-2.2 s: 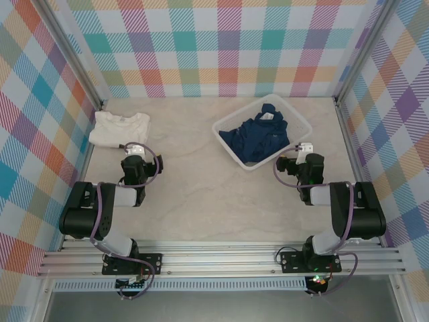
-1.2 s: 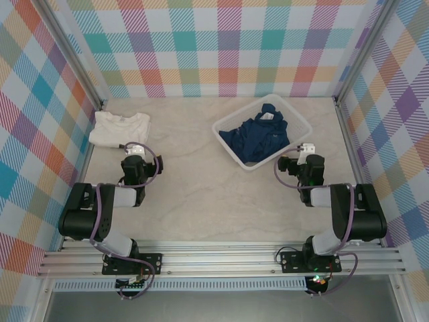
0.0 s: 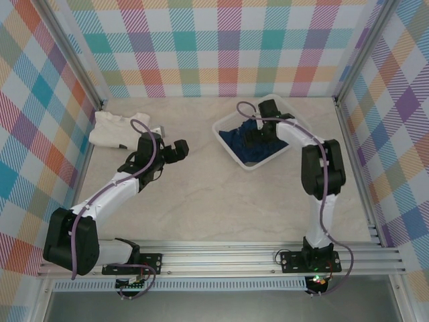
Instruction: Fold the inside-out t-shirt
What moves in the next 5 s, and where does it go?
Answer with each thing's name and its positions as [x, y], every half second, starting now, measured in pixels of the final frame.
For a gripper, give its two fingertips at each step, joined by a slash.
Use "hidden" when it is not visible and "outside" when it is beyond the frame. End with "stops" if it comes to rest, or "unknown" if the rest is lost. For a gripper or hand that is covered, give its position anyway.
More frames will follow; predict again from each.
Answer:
navy blue t-shirt: [258, 137] [254, 134] [223, 154] [191, 176] stops
white plastic basket: [262, 131] [259, 126] [259, 126] [260, 126] [266, 124] [283, 114] [300, 103] [283, 111] [274, 116] [289, 115] [318, 122]
robot's left gripper: [162, 150]/[184, 145] [158, 153]/[180, 147] [135, 152]/[159, 143] [105, 160]/[128, 144] [123, 160]/[144, 146] [128, 160]/[149, 148] [130, 162]/[151, 149] [158, 179]/[178, 171] [172, 177]/[192, 173] [169, 174]/[189, 171] [170, 173]/[190, 170]
robot's right gripper: [249, 142]/[269, 138] [257, 134]/[257, 134] [246, 88]/[247, 87] [204, 147]/[219, 139] [221, 146]/[235, 139] [251, 121]/[255, 120] [257, 105]/[264, 103] [226, 137]/[242, 127] [237, 133]/[253, 123] [249, 133]/[259, 127] [265, 117]/[285, 116]

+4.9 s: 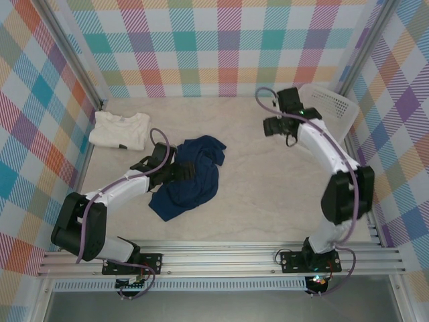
navy blue t-shirt: [189, 177] [189, 177] [189, 177] [189, 177] [188, 177] [183, 175] [187, 166] [231, 113] [209, 140] [219, 142] [229, 145]
white plastic basket: [317, 121] [321, 122] [334, 126] stops
robot's left gripper: [170, 173]/[190, 170] [170, 171]/[190, 168] [169, 171]/[190, 169] [174, 172]/[190, 169] [188, 152]/[188, 152] [179, 132]/[179, 132] [174, 125]/[174, 125] [162, 82]/[162, 82] [160, 91]/[160, 91] [184, 120]/[201, 118] [175, 165]/[191, 164]
robot's right gripper: [271, 128]/[291, 125] [284, 122]/[299, 122] [300, 128]/[305, 127] [276, 125]/[294, 117] [235, 158]/[250, 151] [208, 172]/[220, 166] [213, 166]/[213, 166] [267, 96]/[267, 96] [273, 102]/[273, 102] [260, 117]/[273, 115] [224, 178]/[235, 172]

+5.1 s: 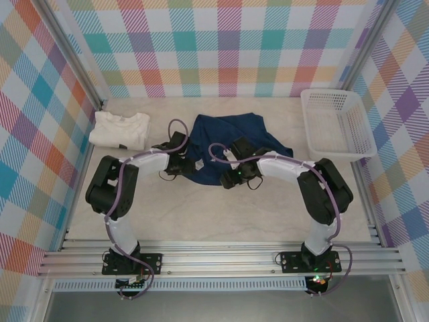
navy blue t-shirt: [231, 146] [227, 149] [221, 154] [221, 159] [221, 164] [220, 165] [220, 166] [219, 163] [214, 151] [241, 162] [280, 190]
robot's left gripper: [178, 170]/[190, 169] [189, 163]/[189, 163] [184, 177]/[184, 177] [178, 173]/[192, 173] [203, 157]/[214, 160] [207, 153]/[207, 153] [202, 150]/[202, 150] [200, 146]/[200, 146] [183, 121]/[184, 121] [111, 87]/[112, 87] [181, 116]/[182, 117]
robot's right gripper: [226, 183]/[238, 177] [236, 173]/[249, 166] [249, 153]/[249, 153] [249, 147]/[249, 147] [253, 135]/[254, 135] [252, 128]/[256, 128] [255, 154]/[267, 153] [258, 143]/[258, 143] [265, 116]/[265, 116] [302, 101]/[302, 101] [281, 96]/[281, 96]

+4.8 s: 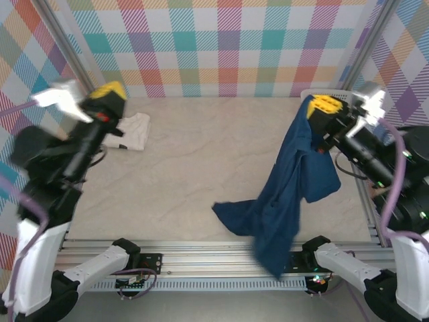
navy blue t-shirt: [286, 189] [269, 191] [267, 189] [257, 170] [247, 151] [237, 153] [226, 155] [220, 156] [220, 156] [223, 156] [228, 154]
robot's left gripper: [123, 83]/[123, 83] [221, 163]/[227, 166] [249, 186]/[259, 192] [255, 180]/[256, 180] [196, 125]/[197, 125] [151, 110]/[152, 110] [160, 70]/[160, 70] [173, 107]/[185, 106] [167, 174]/[180, 171] [179, 202]/[183, 201] [184, 197]/[185, 197]
robot's right gripper: [307, 97]/[308, 97] [269, 111]/[269, 111] [269, 113]/[269, 113] [271, 113]/[271, 113] [306, 102]/[306, 102] [321, 121]/[321, 121] [286, 70]/[286, 70] [258, 102]/[267, 100] [241, 165]/[251, 166] [255, 164]/[263, 165] [265, 143]/[273, 144]

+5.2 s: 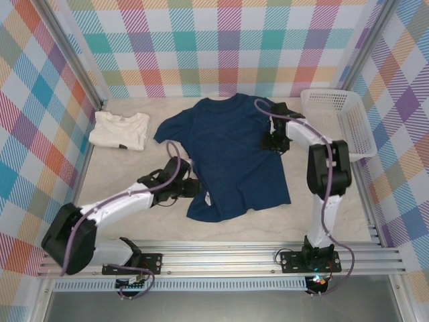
navy blue t-shirt: [230, 154] [230, 154] [230, 153] [229, 152] [229, 150] [229, 144] [231, 136] [232, 135] [233, 134] [231, 136] [227, 137]
robot's left gripper: [189, 187]/[197, 188] [244, 201]/[253, 215] [245, 199]/[248, 203] [239, 178]/[240, 178] [239, 159]/[239, 159] [236, 140]/[236, 140] [238, 134]/[238, 134] [231, 127]/[231, 127] [228, 127]/[228, 127] [233, 112]/[233, 112] [222, 99]/[222, 99]
robot's right gripper: [264, 148]/[274, 149] [274, 151]/[286, 153] [272, 152]/[283, 155] [261, 172]/[271, 170] [231, 197]/[237, 193] [222, 166]/[228, 163] [223, 151]/[230, 149] [225, 148]/[233, 146] [228, 146]/[237, 144] [223, 135]/[234, 132] [224, 141]/[239, 135]

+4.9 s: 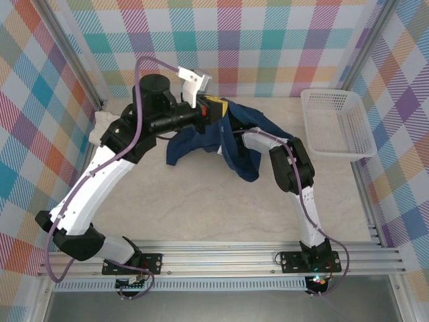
navy blue t-shirt: [229, 138] [225, 137] [228, 141] [226, 137] [225, 137] [225, 142] [223, 142] [218, 148] [210, 158] [217, 156] [221, 154]
robot's left gripper: [225, 103]/[226, 103] [200, 89]/[200, 89] [152, 97]/[152, 97] [182, 127]/[182, 127] [173, 132]/[173, 132] [177, 143]/[185, 140] [200, 118]/[210, 123] [210, 103]/[210, 103] [189, 128]/[189, 128] [170, 132]/[182, 128] [207, 148]/[209, 148]
robot's right gripper: [224, 142]/[238, 136] [231, 142]/[233, 141] [231, 150]/[231, 150] [212, 129]/[212, 129] [210, 141]/[210, 141] [205, 140]/[205, 140] [205, 143]/[205, 143] [201, 153]/[201, 153] [211, 125]/[211, 125] [215, 111]/[215, 111] [216, 110]/[217, 110]

